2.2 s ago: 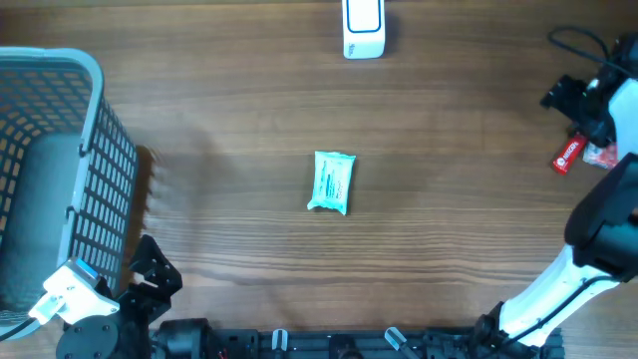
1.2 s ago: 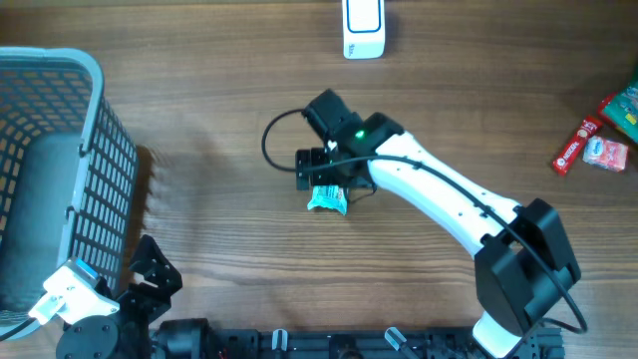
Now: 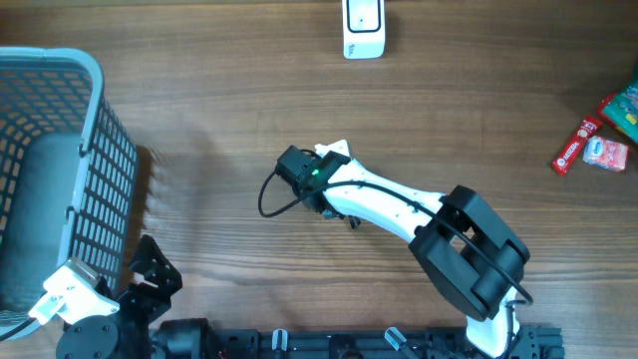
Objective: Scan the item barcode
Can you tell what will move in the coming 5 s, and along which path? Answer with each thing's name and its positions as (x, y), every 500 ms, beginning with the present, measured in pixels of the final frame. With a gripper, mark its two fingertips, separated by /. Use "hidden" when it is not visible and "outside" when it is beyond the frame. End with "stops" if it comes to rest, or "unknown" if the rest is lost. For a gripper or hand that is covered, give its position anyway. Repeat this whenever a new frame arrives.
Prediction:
teal wipes packet: (332, 182) (337, 179) (330, 182) (323, 185) (316, 187) (311, 187) (322, 178) (344, 162) (367, 132) hidden (392, 20)
robot's right gripper: (348, 196)/(372, 187) (334, 182)/(353, 174) (351, 187)/(357, 184) (333, 191)/(335, 191) (315, 187)/(315, 187) (311, 186)/(311, 186) (313, 188)/(313, 187) (318, 189)/(318, 188) (371, 130)/(373, 129) (384, 44)/(386, 43) (384, 28)/(386, 27)

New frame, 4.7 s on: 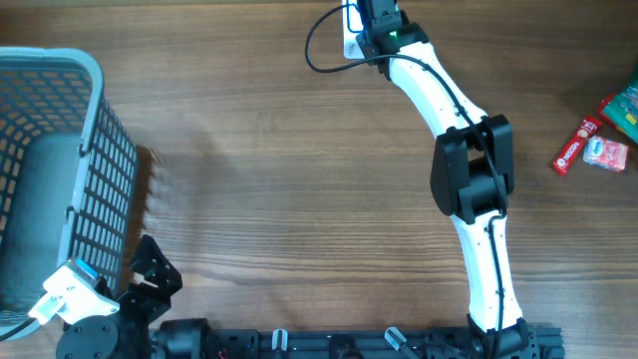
teal wipes packet: hidden (392, 20) (402, 16) hidden (561, 102) stops
robot's right gripper: (387, 32)/(388, 31) (380, 25)/(381, 23) (395, 26)/(396, 25) (562, 72)/(564, 71) (538, 77)/(583, 94) outside/(596, 2) (543, 45)/(605, 47) (511, 239)/(583, 226) (499, 254)/(576, 229) (449, 242)/(512, 201) (425, 209)/(479, 175)

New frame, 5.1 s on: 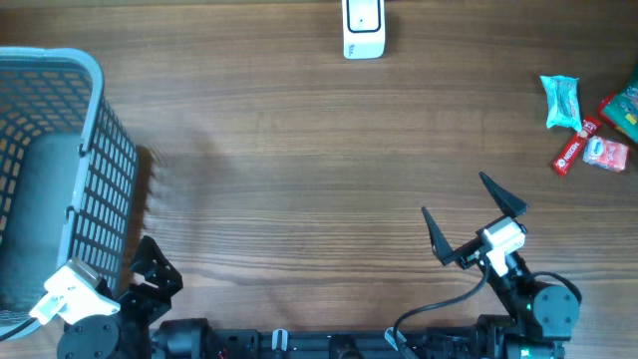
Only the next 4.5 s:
robot's left gripper: (103, 277)/(149, 239) (103, 277)/(149, 239) (103, 277)/(149, 239) (104, 275)/(152, 239) (118, 234)/(177, 226) (172, 194)/(222, 192) (177, 192)/(225, 189) (171, 193)/(219, 188) stops
robot's right gripper: (425, 208)/(478, 175) (446, 190)/(497, 179) stops

